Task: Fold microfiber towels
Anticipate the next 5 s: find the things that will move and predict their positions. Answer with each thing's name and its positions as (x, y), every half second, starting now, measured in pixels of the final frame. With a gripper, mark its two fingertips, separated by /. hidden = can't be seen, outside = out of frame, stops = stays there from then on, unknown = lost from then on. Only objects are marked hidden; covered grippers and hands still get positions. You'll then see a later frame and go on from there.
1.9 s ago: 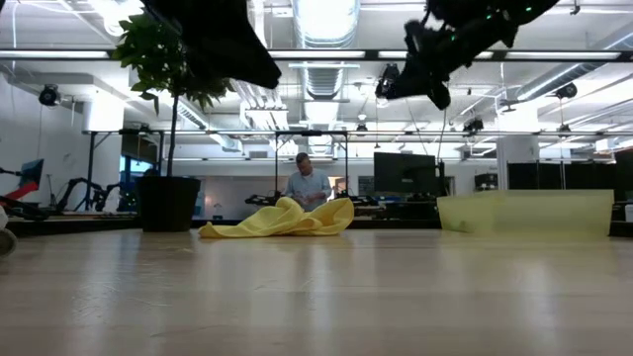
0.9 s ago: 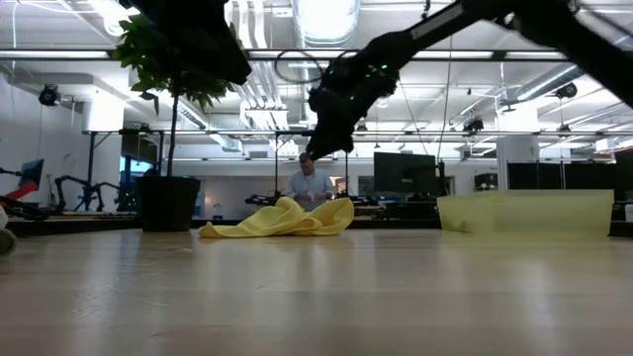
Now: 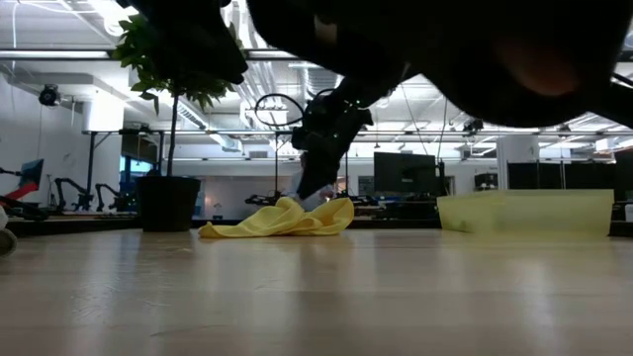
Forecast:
yellow microfiber towel: (287, 221) (287, 221) (287, 221) (287, 219) (291, 215) (304, 207) (321, 204) (326, 201) (326, 192) (321, 186) (308, 176)
robot's left gripper: (245, 62)/(248, 53) (243, 61)/(246, 51) (244, 57)/(248, 46) (246, 50)/(249, 38) (244, 47)/(247, 35) (244, 54)/(246, 44) (243, 56)/(245, 46) (232, 85)/(232, 79) (274, 111)/(275, 111) (288, 102)/(292, 102) (281, 102)/(287, 105)
robot's right gripper: (299, 191)/(301, 196) (292, 193)/(294, 197) (294, 199)/(296, 203) (297, 202)/(297, 202) (308, 170)/(308, 170) (345, 145)/(345, 145) (354, 134)/(354, 134) (361, 124)/(361, 124) (347, 103)/(347, 104) (329, 94)/(329, 94) (316, 58)/(316, 58)

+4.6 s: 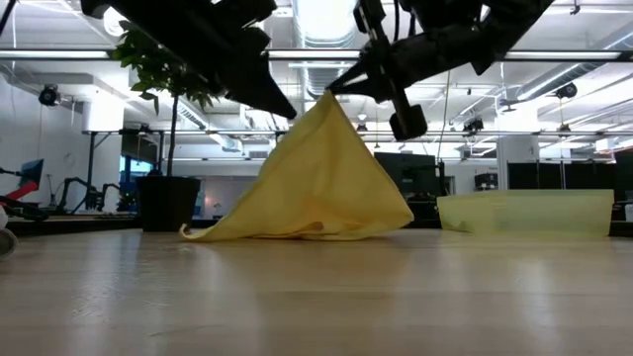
yellow microfiber towel: (319, 185) (305, 174) (301, 170) (303, 166) (311, 164) (311, 170) (312, 171) (313, 168) (317, 167) (324, 158) (333, 147)
robot's left gripper: (292, 98)/(296, 98) (277, 98)/(283, 101) (274, 93)/(279, 96) (291, 83)/(291, 83) (294, 83)/(294, 83) (300, 83)/(300, 83) (299, 77)/(299, 76) (299, 75)/(299, 75) (300, 78)/(300, 78) (296, 108)/(298, 106) (294, 127)/(296, 122)
robot's right gripper: (326, 89)/(326, 89) (315, 56)/(315, 56) (315, 45)/(315, 45) (318, 41)/(318, 42) (331, 29)/(332, 44) (343, 46)/(341, 69) (349, 91)/(353, 100) (339, 69)/(340, 79) (338, 64)/(338, 64) (350, 18)/(350, 18) outside

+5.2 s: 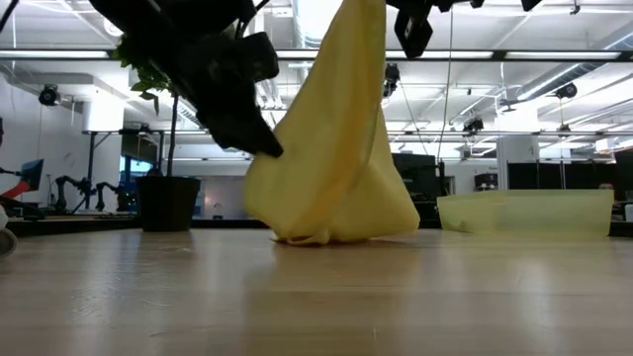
yellow microfiber towel: (336, 144) (338, 145) (340, 141) (339, 113) (386, 111) (433, 110) (480, 109) (430, 111) (380, 114) (366, 110) (360, 105)
robot's left gripper: (283, 143)/(283, 136) (256, 163)/(255, 161) (245, 127)/(245, 127) (234, 52)/(234, 52) (228, 13)/(228, 13) outside outside (297, 5)/(297, 2) (301, 28)/(305, 9) (305, 79)/(317, 70) (308, 68)/(313, 63)
robot's right gripper: outside outside (367, 1)/(367, 2) outside outside outside outside outside outside outside outside

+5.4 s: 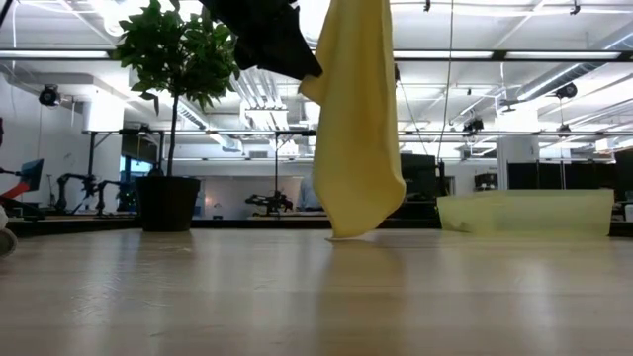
yellow microfiber towel: (356, 101) (353, 103) (336, 94) (315, 102) (308, 104) (318, 134) (325, 208) (335, 241) (343, 245) stops
robot's left gripper: (316, 65)/(321, 59) (301, 76)/(301, 76) (246, 9)/(246, 9) outside outside outside (186, 44)/(186, 44) (228, 149)/(228, 149) (244, 179)/(244, 179) (244, 191)/(244, 191) (259, 177)/(259, 177)
robot's right gripper: outside outside outside outside outside outside (450, 74)/(450, 74) (438, 156)/(438, 156) (421, 181)/(421, 181) (414, 182)/(414, 182) (415, 182)/(415, 183)

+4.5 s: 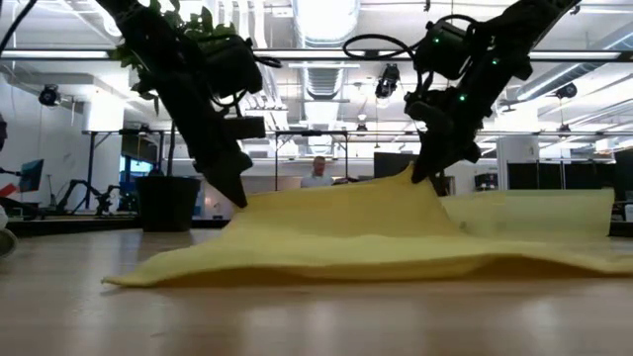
yellow microfiber towel: (348, 240) (345, 242) (343, 244) (341, 245) (341, 245) (341, 245) (341, 245) (340, 245) (341, 245) (343, 244) (349, 223)
robot's left gripper: (244, 191)/(244, 191) (259, 177)/(259, 177) (260, 169)/(263, 171) (239, 124)/(245, 124) (217, 39)/(214, 16) (155, 34)/outside (183, 119)/(166, 95) (167, 183)/(146, 171) (132, 275)/(103, 282) (125, 246)/(125, 247) (106, 175)/(106, 175)
robot's right gripper: (414, 182)/(414, 182) (415, 182)/(415, 183) (413, 178)/(419, 181) (418, 134)/(422, 141) (470, 101)/(466, 111) (591, 175)/(557, 188) (624, 260)/(561, 259) (603, 255)/(550, 253) (597, 254)/(552, 252) (587, 257)/(585, 257) (581, 169)/(581, 169)

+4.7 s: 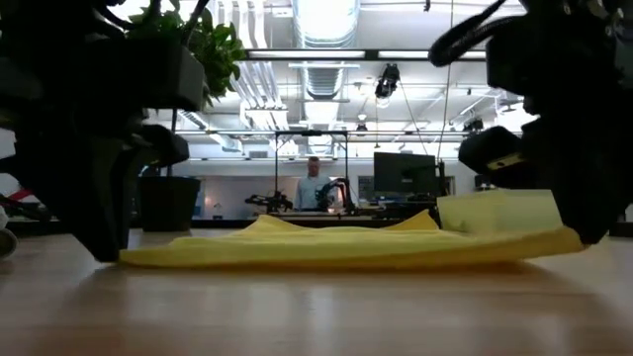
yellow microfiber towel: (344, 243) (352, 214) (358, 208) (354, 212) (350, 216) (347, 220) (347, 222) (348, 229) stops
robot's left gripper: (121, 228)/(121, 228) (103, 124)/(103, 124) (183, 119)/(183, 119) (215, 143)/(215, 143) (228, 155)/(228, 155) (257, 152)/(257, 152) (269, 159)/(269, 159) (265, 178)/(266, 179) (249, 154)/(256, 161) (252, 159)/(258, 156) (214, 199)/(216, 200)
robot's right gripper: (584, 238)/(583, 238) (581, 147)/(581, 147) (533, 159)/(533, 159) (492, 176)/(492, 176) (465, 191)/(465, 191) (459, 200)/(459, 200) (455, 201)/(455, 201) (456, 202)/(457, 202) (447, 177)/(451, 178) (408, 134)/(412, 140) (374, 123)/(378, 132)

